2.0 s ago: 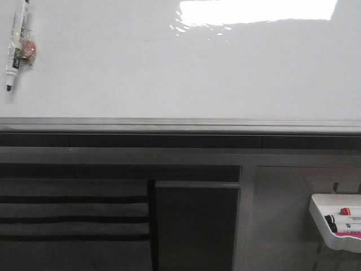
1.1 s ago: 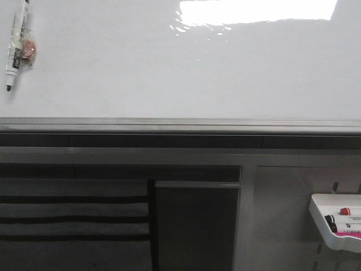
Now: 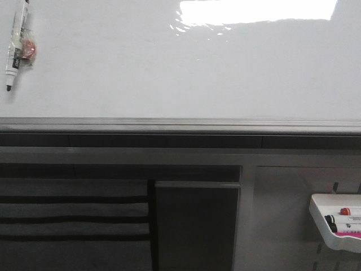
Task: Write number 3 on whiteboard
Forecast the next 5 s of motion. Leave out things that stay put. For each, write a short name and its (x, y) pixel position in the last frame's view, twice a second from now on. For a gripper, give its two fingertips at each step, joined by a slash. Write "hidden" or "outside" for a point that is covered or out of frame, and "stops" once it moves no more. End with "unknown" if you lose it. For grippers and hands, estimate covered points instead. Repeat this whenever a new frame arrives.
black marker with taped red magnet: (19, 43) (19, 43) (19, 43) (19, 43) (19, 43) (19, 43) (20, 43) (32, 41) (71, 37) (110, 34) (142, 31)
left gripper: outside outside outside outside outside (23, 68)/(3, 65) (36, 76)/(10, 72) (32, 73)/(16, 67) (60, 76)/(47, 63) (89, 80)/(77, 59) (112, 82)/(102, 55)
right gripper: outside outside outside outside outside (331, 27)/(342, 21) (331, 26)/(341, 20) (322, 25)/(333, 19) (279, 21)/(289, 14) (236, 18)/(246, 10) (196, 15)/(206, 6)

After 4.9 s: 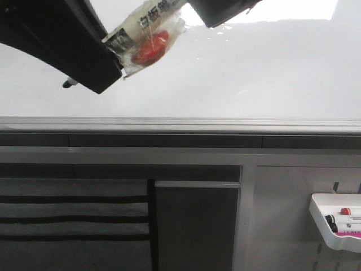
black marker with taped red magnet: (142, 32) (143, 31) (144, 30) (144, 26) (269, 19) (305, 45) (252, 19) (211, 37) (211, 60) (227, 68) (225, 37)
left gripper: (112, 82)/(102, 55) (113, 81)/(104, 54) (113, 80)/(104, 53) (117, 67)/(104, 43) (23, 24)/(18, 14) outside outside outside outside outside outside
right gripper: (201, 15)/(211, 6) (175, 17)/(184, 7) (161, 19)/(168, 8) (163, 16)/(169, 6) (288, 9)/(292, 1) (321, 37)/(324, 29) (275, 9)/(271, 7) (216, 26)/(227, 27) (216, 49)/(229, 49) (234, 58)/(247, 57) (238, 25)/(249, 25)

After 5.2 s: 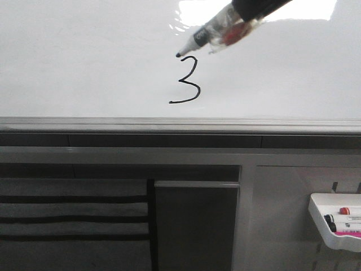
black marker with taped red magnet: (225, 24) (211, 23) (197, 22) (183, 21) (156, 15) (129, 8) (76, 27) (40, 42) stops
left gripper: outside outside outside (153, 69)/(143, 37) (132, 56)/(123, 31) (110, 42)/(103, 25) (69, 61)/(57, 50) (41, 78)/(20, 72) (43, 78)/(12, 76) outside outside
right gripper: (240, 12)/(250, 11) (228, 15)/(237, 11) (215, 18)/(223, 10) (203, 21)/(210, 9) outside outside outside outside outside outside outside

